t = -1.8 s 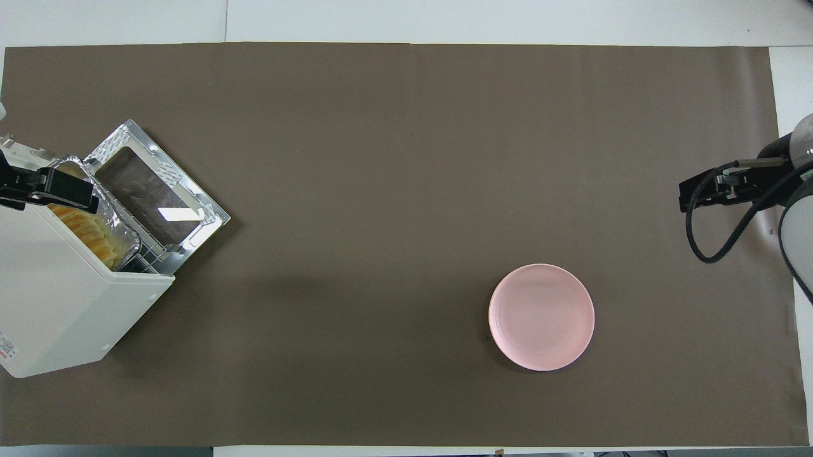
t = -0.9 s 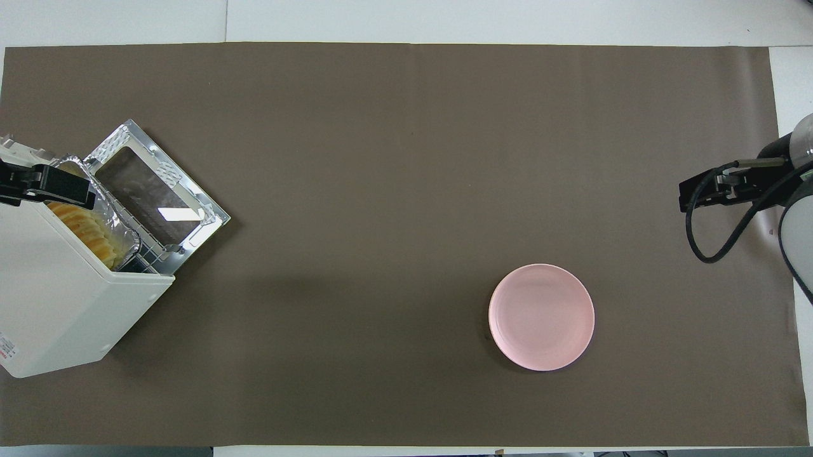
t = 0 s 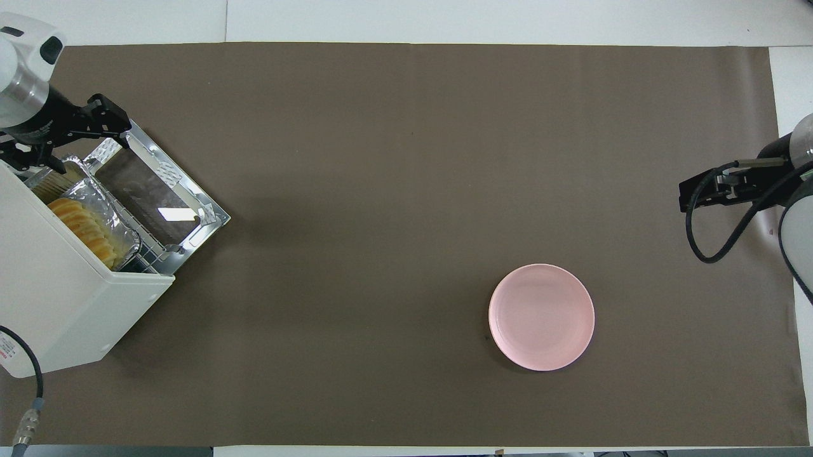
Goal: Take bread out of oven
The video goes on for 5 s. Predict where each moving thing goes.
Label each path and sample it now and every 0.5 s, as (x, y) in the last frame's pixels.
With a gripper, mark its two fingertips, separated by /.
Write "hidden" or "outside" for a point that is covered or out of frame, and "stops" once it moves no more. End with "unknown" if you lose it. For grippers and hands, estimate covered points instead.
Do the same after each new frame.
foil tray: (85, 217) (85, 217) (85, 217) (86, 217) (103, 216) (165, 205) (302, 195) (375, 210) (397, 231) (406, 236) (406, 236)
golden ridged bread: (83, 230) (83, 230) (83, 230) (83, 230) (99, 224) (159, 209) (292, 201) (364, 217) (385, 236) (396, 241) (396, 241)
robot's left gripper: (119, 141)/(60, 165) (141, 147)/(96, 178) (141, 160)/(96, 190) (142, 171)/(100, 200) (127, 184)/(116, 193) (180, 159)/(179, 160) (352, 166)/(351, 166) (417, 198)/(416, 198) (435, 220)/(435, 220) (446, 221)/(427, 220) (437, 191)/(386, 196)

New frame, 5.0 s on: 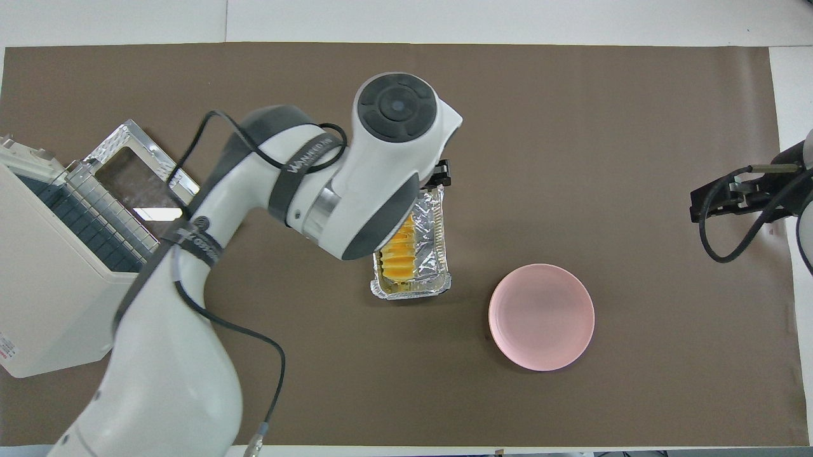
foil tray: (406, 236) (406, 236) (406, 236) (406, 236) (406, 236) (411, 231) (458, 199) (518, 173) (528, 182) stops
golden ridged bread: (396, 241) (396, 241) (396, 241) (396, 241) (396, 241) (401, 237) (446, 205) (503, 180) (512, 189) stops
robot's left gripper: (427, 184)/(375, 191) (229, 166)/(161, 184) (125, 194)/(50, 208) (110, 241)/(37, 247) (109, 238)/(36, 241) (116, 242)/(46, 244) stops
robot's right gripper: (765, 214)/(696, 213) (713, 208)/(647, 214) (552, 205)/(499, 219) (480, 235)/(433, 242) (478, 242)/(434, 244) (458, 249)/(443, 249) (483, 215)/(482, 215) (561, 194)/(560, 194) (563, 197)/(555, 196) (595, 176)/(550, 175) (557, 184)/(514, 182)

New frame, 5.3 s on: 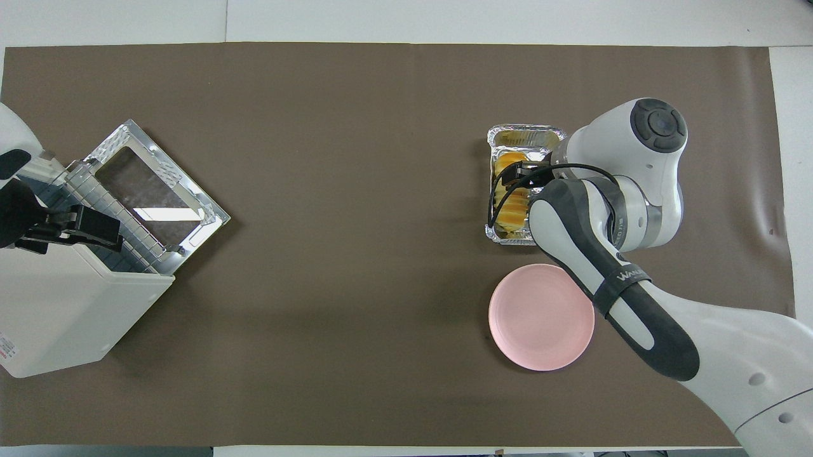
golden ridged bread: (511, 192) (511, 192) (517, 194) (542, 214) (551, 282) (547, 308) stops
robot's right gripper: (549, 189)/(510, 185) (535, 199)/(501, 195) (521, 198)/(514, 197) (543, 208)/(538, 207) (559, 297)/(554, 297) (551, 320)/(547, 320) (554, 320)/(535, 321) (590, 287)/(539, 286) (652, 245)/(595, 245) (729, 229)/(660, 234) (737, 226)/(669, 231)

